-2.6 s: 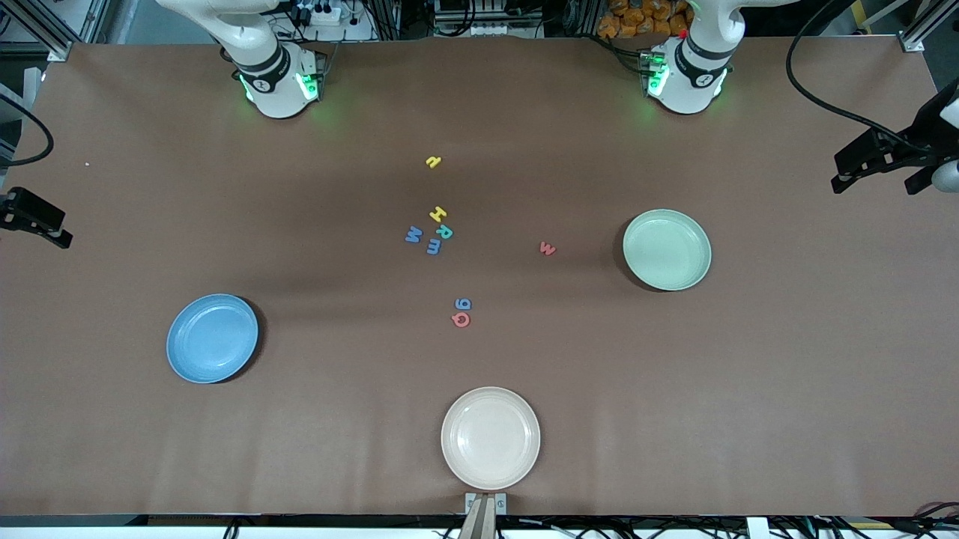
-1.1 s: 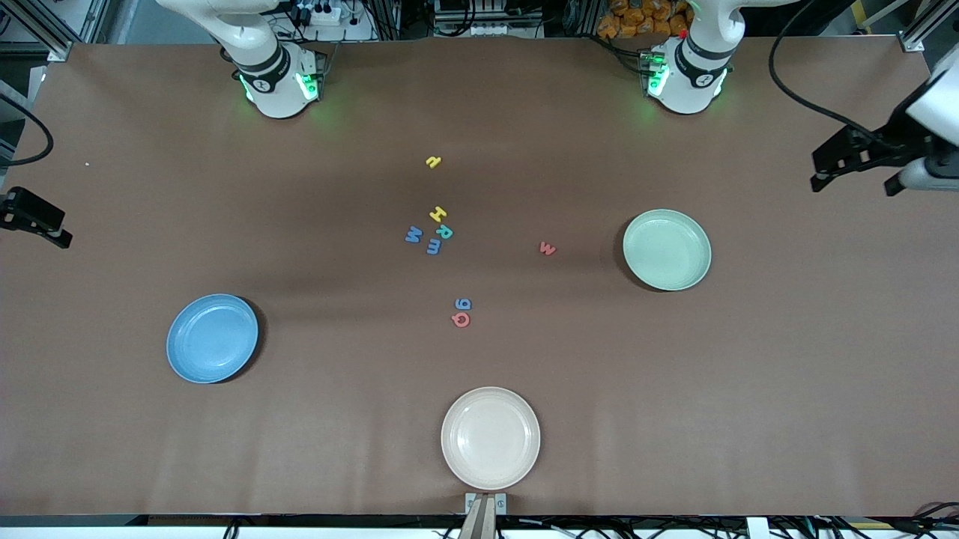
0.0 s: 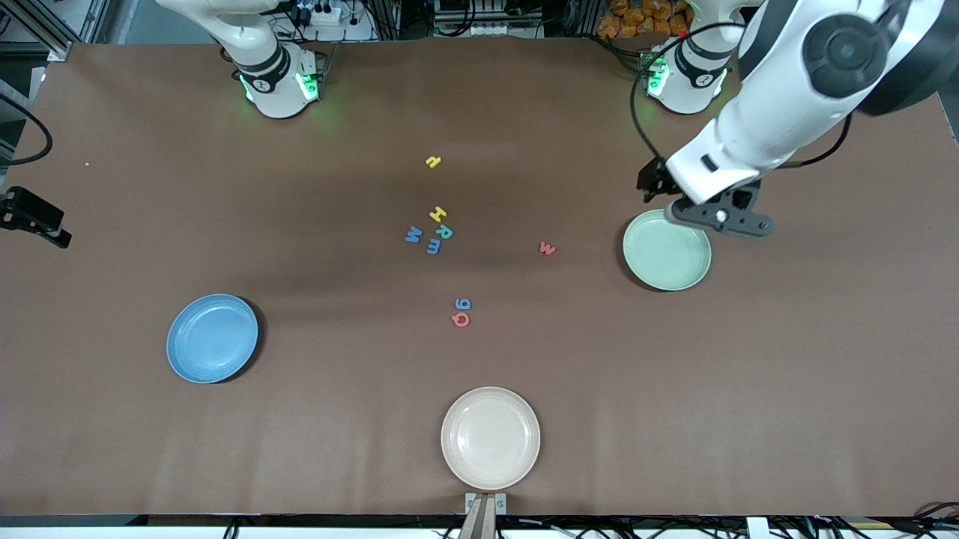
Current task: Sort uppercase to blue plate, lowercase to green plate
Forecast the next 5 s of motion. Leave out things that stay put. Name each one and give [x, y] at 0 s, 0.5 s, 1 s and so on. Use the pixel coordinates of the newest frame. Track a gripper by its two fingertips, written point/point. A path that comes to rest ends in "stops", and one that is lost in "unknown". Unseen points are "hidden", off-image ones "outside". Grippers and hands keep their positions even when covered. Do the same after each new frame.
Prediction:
robot's left gripper: [646, 200]/[701, 211] [622, 232]/[673, 240] [577, 241]/[621, 248] [538, 249]/[579, 254] [530, 254]/[568, 258] [525, 251]/[561, 256] [527, 251]/[557, 256] [530, 248]/[560, 254] [535, 248]/[560, 253] stops

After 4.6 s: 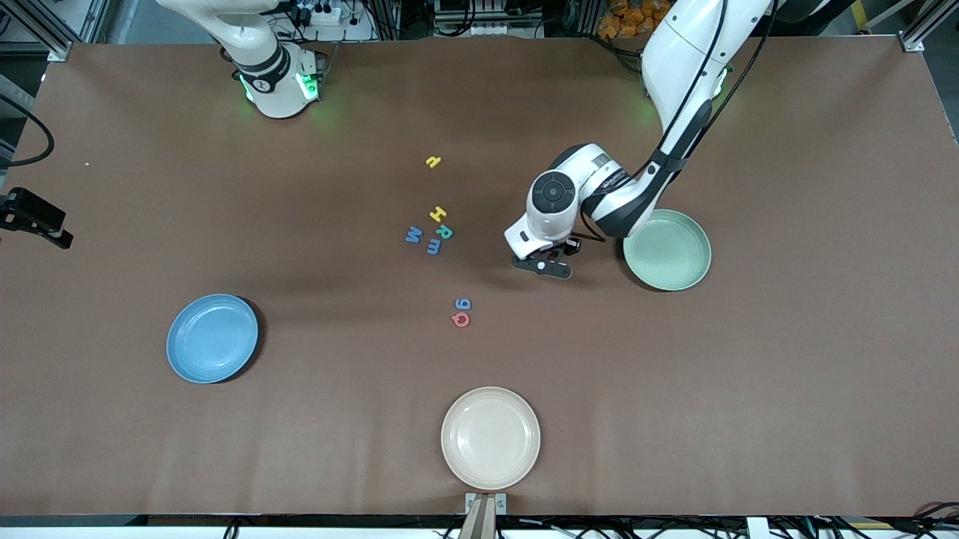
robot's left gripper: [537, 249]/[556, 253] [541, 250]/[556, 253] [553, 256]/[568, 260] [584, 250]/[601, 254] [632, 238]/[648, 244] [651, 227]/[666, 233] [655, 227]/[670, 234] [658, 236]/[673, 243] [653, 235]/[682, 250] [642, 256]/[674, 266] [630, 277]/[665, 282]
robot's right gripper: [1, 246]/[68, 243] outside/[66, 246] [32, 279]/[94, 276] [70, 298]/[129, 293] [149, 320]/[202, 312] [204, 324]/[254, 312] [266, 300]/[314, 294] [339, 294]/[385, 291] [391, 324]/[433, 315] [437, 324]/[475, 310] [443, 324]/[479, 308]

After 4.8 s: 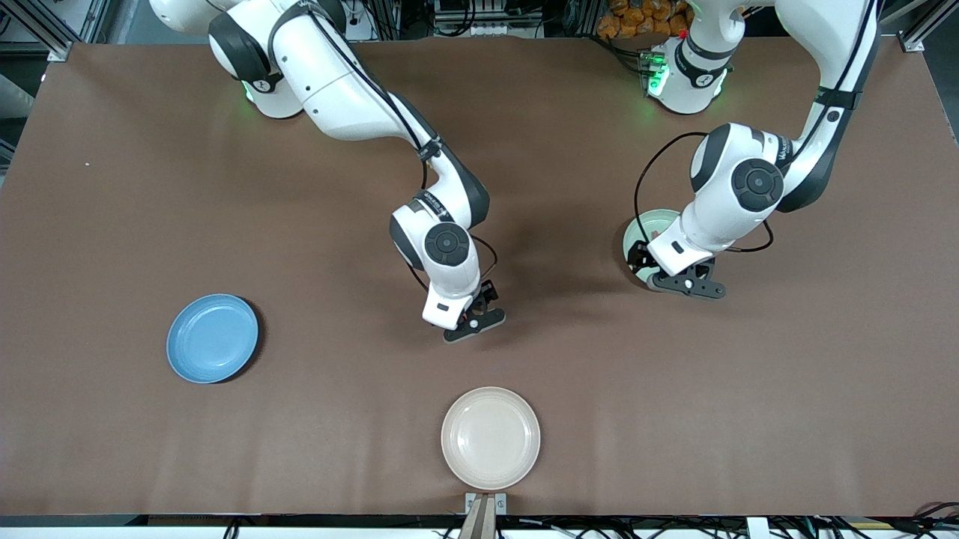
robot's left gripper: [634, 272]/[669, 278] [622, 287]/[658, 290] [619, 297]/[654, 298] [617, 299]/[653, 300] [617, 299]/[652, 300] [614, 298]/[651, 299] [613, 298]/[653, 299] [613, 298]/[652, 299] [586, 291]/[625, 293] [530, 295]/[570, 296] [491, 299]/[530, 299]
robot's right gripper: [446, 321]/[482, 306] [439, 328]/[474, 311] [439, 327]/[474, 310] [440, 327]/[475, 310] [443, 330]/[478, 312] [441, 331]/[476, 314] [449, 328]/[473, 317] [454, 325]/[467, 319] [413, 328]/[429, 324] [314, 346]/[331, 346] [226, 342]/[242, 346]

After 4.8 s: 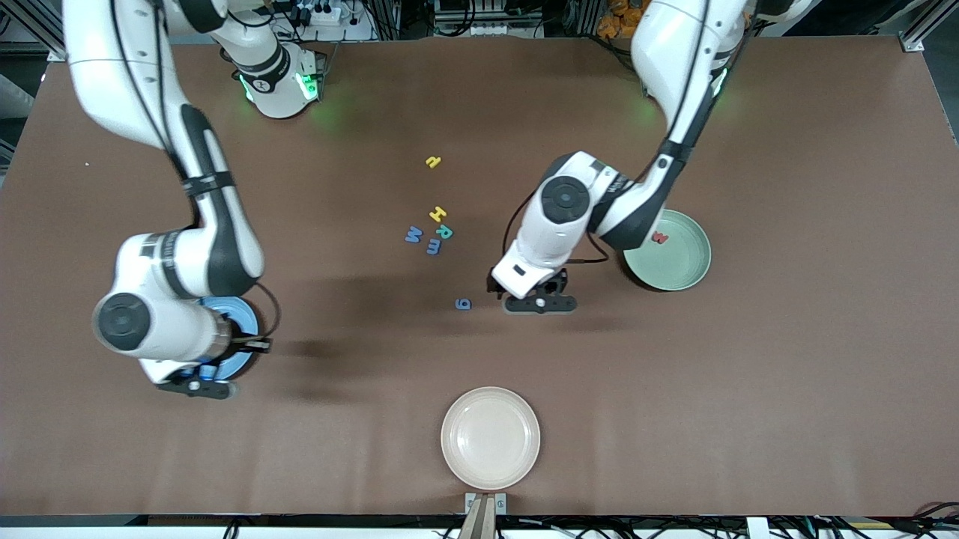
robot's left gripper: [498, 297]/[538, 296] [478, 300]/[519, 301] [461, 293]/[500, 296] [443, 306]/[484, 309] [444, 310]/[483, 315] [444, 306]/[481, 311] [450, 310]/[476, 313] stops
robot's right gripper: [246, 344]/[262, 346] [198, 338]/[213, 342] [184, 336]/[220, 346] [183, 345]/[224, 355] [171, 349]/[214, 356] [149, 348]/[192, 355] [143, 351]/[187, 357] [143, 352]/[188, 357] [144, 353]/[189, 357] [141, 358]/[186, 362] [140, 361]/[186, 364]

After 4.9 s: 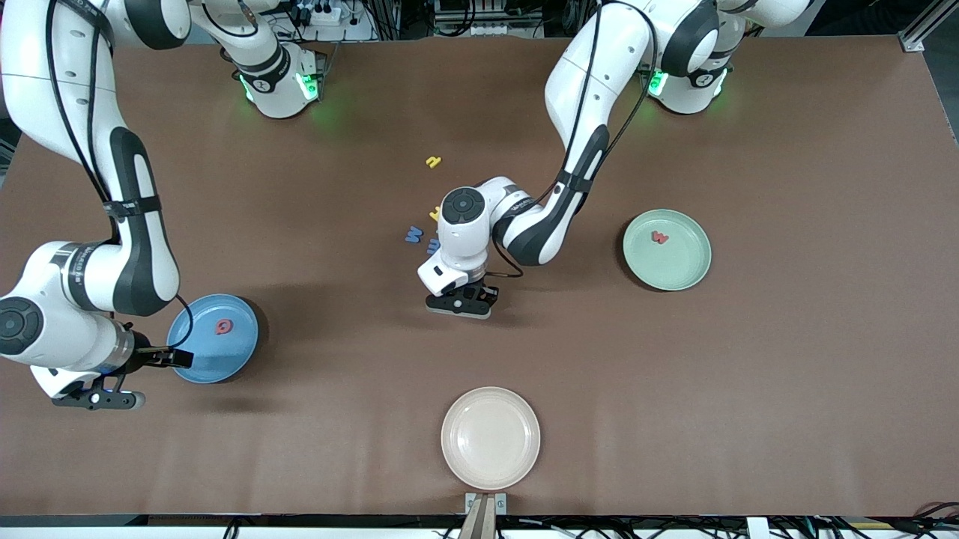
robot's left gripper: [456, 310]/[473, 312] [459, 308]/[475, 310] [460, 307]/[475, 309] [461, 307]/[475, 309] [483, 306]/[497, 308] [513, 298]/[528, 302] [585, 281]/[599, 287] [645, 257]/[657, 264] [660, 253]/[671, 259] [654, 259]/[667, 265] [626, 272]/[639, 276]
robot's right gripper: [139, 360]/[185, 363] [140, 361]/[186, 364] [140, 362]/[186, 364] [140, 363]/[187, 364] [141, 363]/[187, 364] [139, 363]/[186, 363] [189, 354]/[233, 350] [236, 327]/[277, 320] [341, 301]/[383, 294] [408, 259]/[448, 248] [430, 225]/[467, 209]

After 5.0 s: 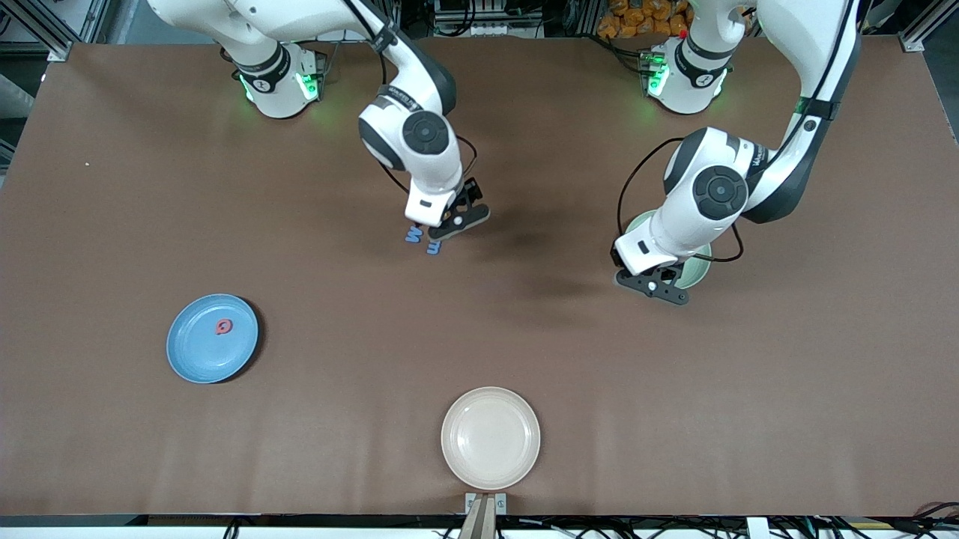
robot's left gripper: [624, 273]/[637, 277] [607, 288]/[622, 291] [559, 298]/[595, 302] [537, 311]/[579, 309] [527, 309]/[568, 306] [526, 309]/[566, 307] [526, 309]/[566, 307] [526, 309]/[566, 307] [523, 309]/[563, 307] [515, 302]/[556, 301] [518, 303]/[558, 302]
robot's right gripper: [431, 223]/[467, 207] [439, 212]/[473, 195] [438, 220]/[472, 206] [436, 229]/[469, 215] [429, 240]/[462, 226] [422, 251]/[455, 235] [437, 240]/[467, 221] [438, 241]/[466, 221] [429, 241]/[457, 222] stops

